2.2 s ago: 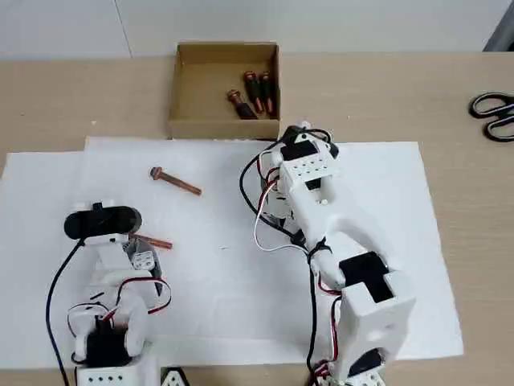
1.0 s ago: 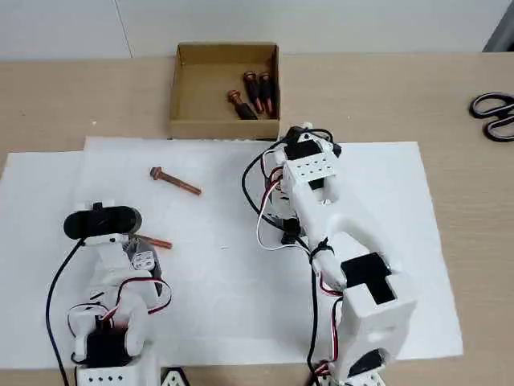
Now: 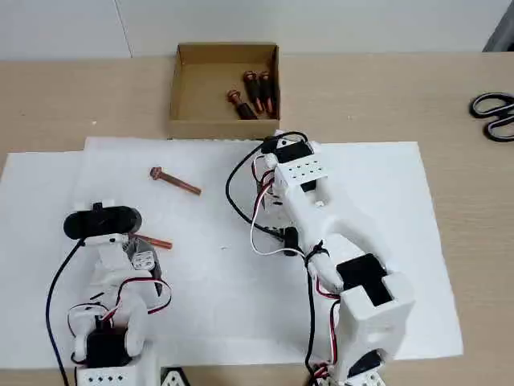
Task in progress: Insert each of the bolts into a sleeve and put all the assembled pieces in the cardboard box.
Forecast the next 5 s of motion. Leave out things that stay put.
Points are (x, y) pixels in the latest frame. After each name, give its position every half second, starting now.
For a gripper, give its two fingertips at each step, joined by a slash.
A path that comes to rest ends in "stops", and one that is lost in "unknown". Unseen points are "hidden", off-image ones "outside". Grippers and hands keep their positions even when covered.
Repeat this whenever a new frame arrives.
left gripper: (128, 236)/(135, 236) (128, 236)/(135, 236) (128, 236)/(135, 236) (128, 236)/(134, 236) (127, 235)/(133, 235) (109, 208)/(116, 207) (85, 168)/(96, 167) (108, 169)/(119, 164) (131, 169)/(142, 162) (147, 174)/(160, 162) (153, 184)/(170, 166)
right gripper: (274, 215)/(298, 207) (276, 214)/(295, 208) (278, 214)/(293, 209) (280, 210)/(293, 207) (282, 204)/(295, 202) (316, 193)/(330, 198) (333, 211)/(347, 217) (340, 214)/(354, 220) (348, 217)/(361, 223) (353, 219)/(366, 225) (355, 220)/(369, 225)

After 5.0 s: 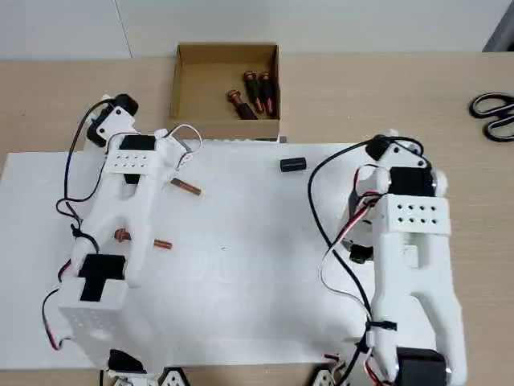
copper bolt: (175, 181) (175, 181) (175, 181) (175, 182) (173, 187) (166, 174) (137, 114) (132, 112) (144, 148) (155, 185) (191, 204)
black sleeve: hidden hidden hidden hidden hidden hidden (351, 222) (335, 222) (309, 223) (283, 224) (263, 232)
left gripper: (153, 184)/(170, 166) (147, 179)/(165, 159) (150, 185)/(169, 165) (155, 195)/(173, 175) (158, 197)/(172, 181) (157, 176)/(166, 169) (129, 110)/(142, 105) (124, 105)/(138, 102) (136, 143)/(150, 138) (147, 180)/(161, 175) (181, 197)/(196, 194)
right gripper: (355, 220)/(369, 225) (363, 220)/(377, 225) (363, 220)/(377, 225) (364, 220)/(377, 227) (364, 225)/(377, 234) (362, 227)/(375, 234) (348, 226)/(364, 229) (326, 226)/(344, 225) (300, 227)/(318, 222) (274, 227)/(291, 219) (254, 236)/(271, 227)

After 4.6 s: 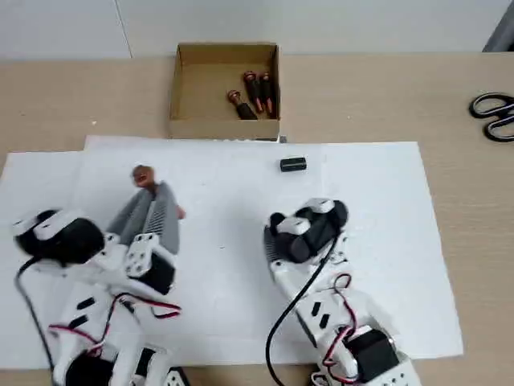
copper bolt: (157, 192) (200, 207) (226, 214) (229, 213) (232, 215) (234, 217) (236, 225) (238, 233) (238, 239) (237, 243) (251, 234)
black sleeve: (278, 224) (259, 234) (248, 240) (249, 240) (250, 240) (249, 240) (246, 240) (244, 241) (242, 242) (240, 244) (253, 235)
left gripper: (149, 187)/(163, 183) (190, 200)/(205, 197) (215, 206)/(231, 203) (218, 204)/(235, 201) (221, 205)/(238, 202) (223, 208)/(240, 206) (225, 216)/(242, 216) (227, 225)/(244, 226) (227, 229)/(246, 232) (224, 225)/(246, 232) (202, 212)/(216, 216)
right gripper: (269, 228)/(286, 219) (250, 238)/(268, 229) (239, 244)/(257, 236) (239, 244)/(258, 235) (241, 244)/(259, 234) (240, 244)/(257, 233) (238, 244)/(256, 233) (237, 244)/(254, 233) (236, 245)/(253, 233) (235, 245)/(252, 234) (245, 235)/(263, 225)

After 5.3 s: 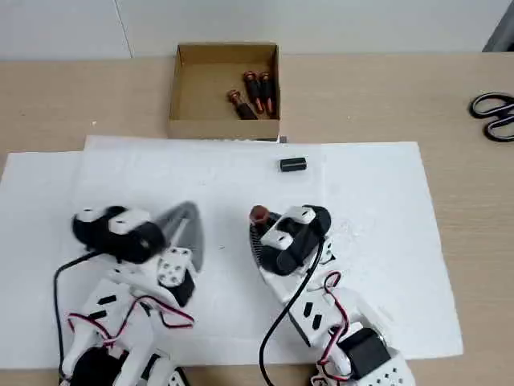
copper bolt: (261, 227) (316, 204) hidden hidden hidden (243, 108) (239, 110) (235, 112) stops
black sleeve: (263, 228) (316, 206) hidden hidden hidden (244, 109) (240, 111) (237, 114) stops
left gripper: (186, 203)/(194, 203) (141, 211)/(148, 211) (140, 211)/(147, 211) (141, 214)/(148, 214) (141, 217)/(149, 217) (142, 219)/(149, 219) (142, 219)/(149, 219) (142, 220)/(149, 220) (142, 220)/(149, 220) (138, 216)/(146, 216) (133, 208)/(141, 208)
right gripper: (253, 228)/(271, 219) (304, 203)/(324, 198) (300, 159)/(318, 154) (279, 142)/(296, 136) (258, 125)/(274, 119) (242, 112)/(258, 105) (247, 114)/(264, 108) (253, 117)/(270, 111) (261, 126)/(278, 119) (281, 152)/(286, 136) (303, 179)/(301, 152)

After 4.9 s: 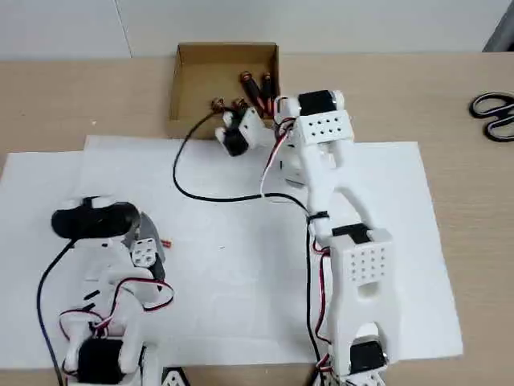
left gripper: (135, 212)/(143, 212) (131, 207)/(139, 207) (131, 207)/(139, 207) (131, 207)/(139, 207) (132, 207)/(140, 207) (129, 205)/(137, 205) (127, 203)/(135, 202) (119, 194)/(128, 193) (106, 168)/(116, 167) (99, 196)/(108, 192) (107, 228)/(118, 218)
right gripper: (296, 173)/(292, 149) (307, 178)/(306, 152) (299, 174)/(297, 153) (296, 172)/(294, 155) (295, 171)/(292, 158) (295, 163)/(297, 153) (295, 155)/(303, 147) (301, 156)/(313, 150) (336, 196)/(349, 192) (364, 216)/(379, 217) (367, 223)/(381, 224)

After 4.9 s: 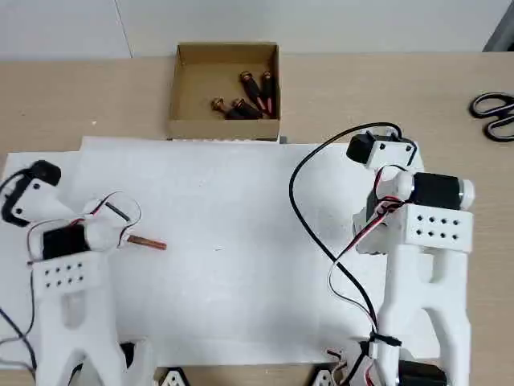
copper bolt: (137, 240) (137, 240) (137, 240) (137, 240) (137, 240) (139, 238) (136, 242) (130, 242) (125, 231) (125, 212) (126, 194)
left gripper: (106, 226)/(116, 217) (110, 234)/(126, 220) (114, 242)/(134, 223) (116, 247)/(136, 227) (115, 249)/(135, 227) (118, 250)/(136, 230) (122, 249)/(135, 235) (121, 244)/(130, 236) (116, 231)/(125, 223) (116, 210)/(128, 203) (117, 190)/(130, 183)
right gripper: (367, 223)/(381, 224) (367, 223)/(381, 224) (367, 223)/(381, 224) (367, 223)/(381, 224) (367, 223)/(381, 224) (367, 223)/(381, 224) (367, 223)/(381, 224) (367, 223)/(381, 224) (366, 222)/(381, 222) (364, 219)/(380, 218) (362, 216)/(379, 213)

